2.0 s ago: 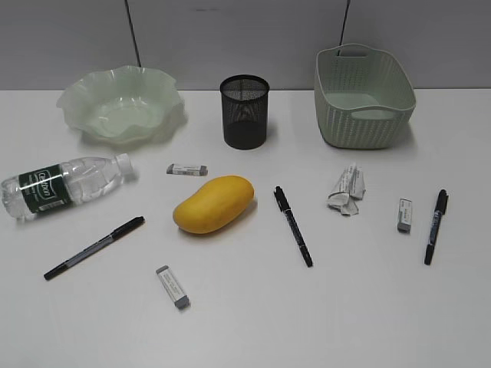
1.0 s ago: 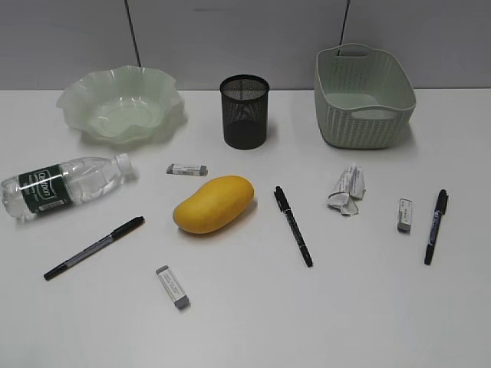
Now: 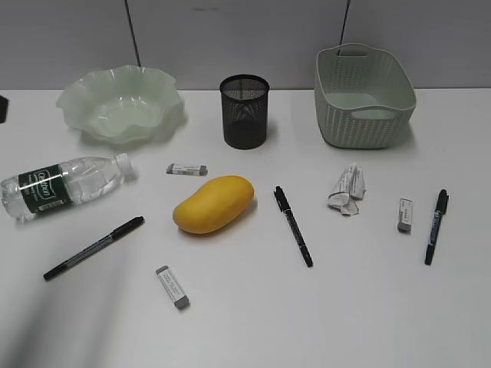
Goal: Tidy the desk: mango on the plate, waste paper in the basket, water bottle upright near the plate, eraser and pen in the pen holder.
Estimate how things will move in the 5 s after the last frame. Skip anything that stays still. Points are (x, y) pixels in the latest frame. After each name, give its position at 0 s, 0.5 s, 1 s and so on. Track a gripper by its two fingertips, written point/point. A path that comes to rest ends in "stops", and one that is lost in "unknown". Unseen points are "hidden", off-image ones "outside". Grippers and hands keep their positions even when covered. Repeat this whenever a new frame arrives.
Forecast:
yellow mango: (213, 204) (213, 204) (213, 204) (213, 204) (213, 200) (207, 165) (162, 94) (113, 69) (122, 97) (127, 104) (129, 104)
robot's left gripper: outside (92, 128)/(131, 150) (162, 176)/(192, 203) (173, 195)/(202, 222) (189, 199)/(216, 224) (193, 185)/(215, 205) (140, 82)/(168, 96) (90, 89)/(120, 95) (97, 93)/(131, 98) (89, 74)/(124, 79) (71, 64)/(105, 67)

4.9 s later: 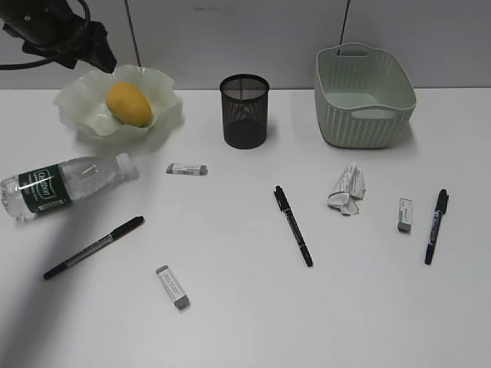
robot's left gripper: (75, 62)/(109, 66) (61, 101)/(97, 101) (52, 94)/(89, 92) outside/(42, 144) outside outside outside stops
robot's right gripper: outside outside outside outside outside outside outside outside outside (480, 117)/outside (357, 128)/(384, 134)

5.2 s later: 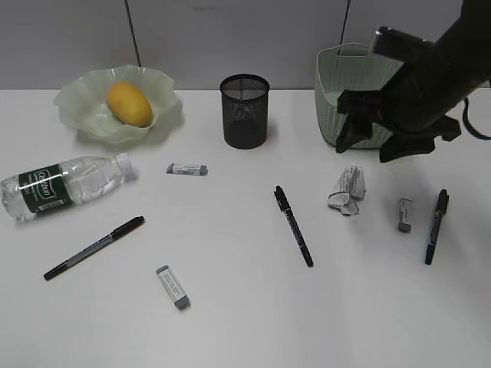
crumpled waste paper: (347, 190) (347, 191) (348, 193) (356, 173) (368, 70) (387, 40) (364, 110) hidden hidden hidden hidden
robot's right gripper: (342, 144)/(379, 153) (334, 164)/(373, 175) (334, 179)/(365, 187) (346, 167)/(348, 168) (348, 62)/(350, 62) (378, 22)/(380, 22) (349, 51)/(383, 52) (366, 52)/(405, 53) (396, 42)/(440, 40) (420, 61)/(469, 57) outside

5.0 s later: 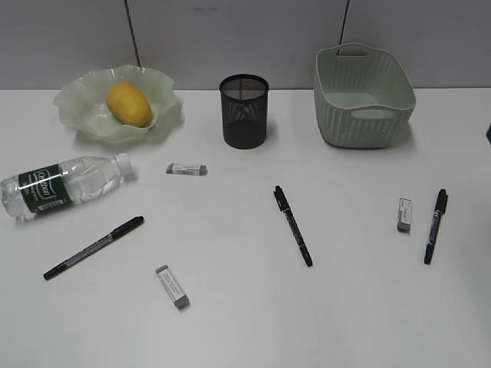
clear water bottle with green label: (65, 186) (65, 186) (65, 186) (65, 186) (65, 186) (65, 186) (65, 186) (65, 186) (62, 184) (57, 183) (47, 146)
robot's left gripper: outside outside outside outside outside outside (9, 120)/(43, 141) (54, 144)/(76, 170) (67, 169)/(80, 198) (68, 177)/(78, 198) (53, 136)/(74, 153)

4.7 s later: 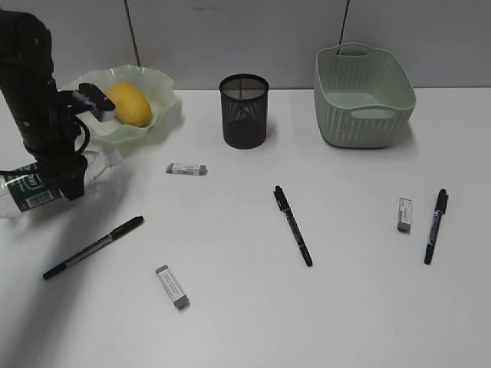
clear water bottle with green label: (55, 182) (41, 118) (3, 98) (10, 112) (17, 127) (35, 127) (46, 129) stops
robot's left gripper: (60, 176)/(74, 195) (41, 112)/(67, 124) outside/(20, 89) outside outside/(29, 102) (33, 120)/(64, 116) (31, 119)/(68, 114) (28, 153)/(69, 148) (11, 154)/(56, 154) outside outside

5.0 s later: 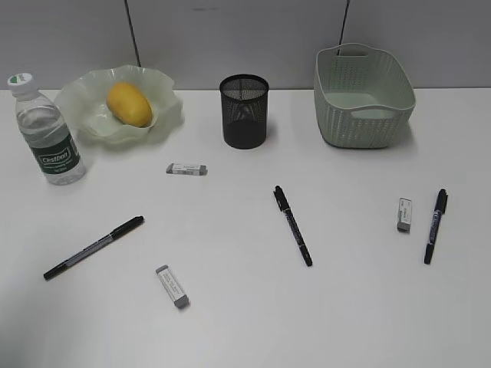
black marker pen: (436, 227) (436, 227) (436, 227) (436, 227) (436, 227) (436, 227) (436, 227) (436, 227) (436, 227) (440, 204) (446, 174)
robot's right gripper: outside outside outside outside outside (431, 199)/(473, 199) (417, 162)/(455, 164) (452, 177)/(489, 183) (434, 200)/(462, 209) (431, 207)/(448, 213) (434, 210)/(445, 214)

